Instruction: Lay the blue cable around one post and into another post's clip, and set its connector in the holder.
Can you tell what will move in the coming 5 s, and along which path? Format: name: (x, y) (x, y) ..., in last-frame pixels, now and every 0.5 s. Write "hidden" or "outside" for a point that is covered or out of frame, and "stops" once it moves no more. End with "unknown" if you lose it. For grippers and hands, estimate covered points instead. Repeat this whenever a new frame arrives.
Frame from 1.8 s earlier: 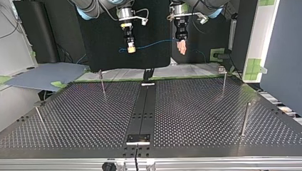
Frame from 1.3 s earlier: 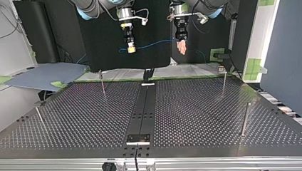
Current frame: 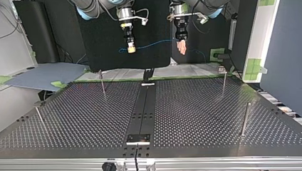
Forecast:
blue cable: (161, 42) (161, 41) (161, 39) (161, 35) (160, 36) (158, 49) (159, 61) (169, 69) (179, 77) (198, 82) (209, 89)
robot's left gripper: (182, 46) (182, 46) (182, 45) (184, 35) (181, 36) (181, 49) (188, 62) (200, 73) (217, 79) (237, 89) (290, 103)
robot's right gripper: (132, 49) (131, 47) (131, 47) (131, 47) (129, 50) (122, 63) (122, 75) (130, 83) (139, 86) (149, 88) (154, 94)

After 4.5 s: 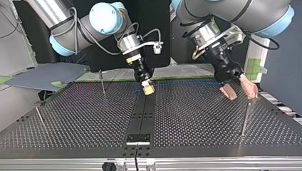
blue cable: (198, 82) (209, 89) (220, 96) (221, 102) (220, 106) (225, 107) (230, 108) (226, 111) (219, 113) (207, 111) (200, 109)
robot's left gripper: (237, 89) (290, 103) (294, 127) (273, 128) (274, 130) (288, 129) (293, 119) outside (287, 130) (270, 122) (262, 121)
robot's right gripper: (149, 88) (154, 94) (157, 100) (156, 98) (155, 96) (155, 95) (146, 97) (132, 95) (116, 89) (103, 82) (92, 73)

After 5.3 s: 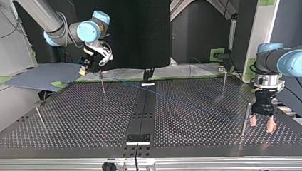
blue cable: (197, 107) (193, 100) (189, 93) stops
robot's right gripper: (85, 70) (82, 63) (80, 52) (76, 55) (75, 58) (87, 60) (88, 63) (79, 63) (70, 65) (76, 67) (73, 69)

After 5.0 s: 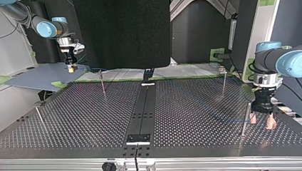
robot's left gripper: (261, 119) (256, 116) (255, 115) (255, 110) (255, 107) (250, 104) (254, 102) (268, 109) (287, 115) (269, 98) (266, 97)

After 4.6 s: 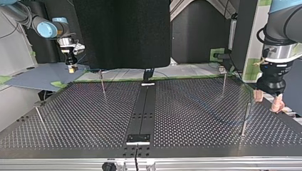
robot's left gripper: (268, 98) (266, 97) (266, 97) (265, 97) (265, 97) (264, 97) (264, 97) (264, 97) (264, 97) (264, 97) (261, 95)

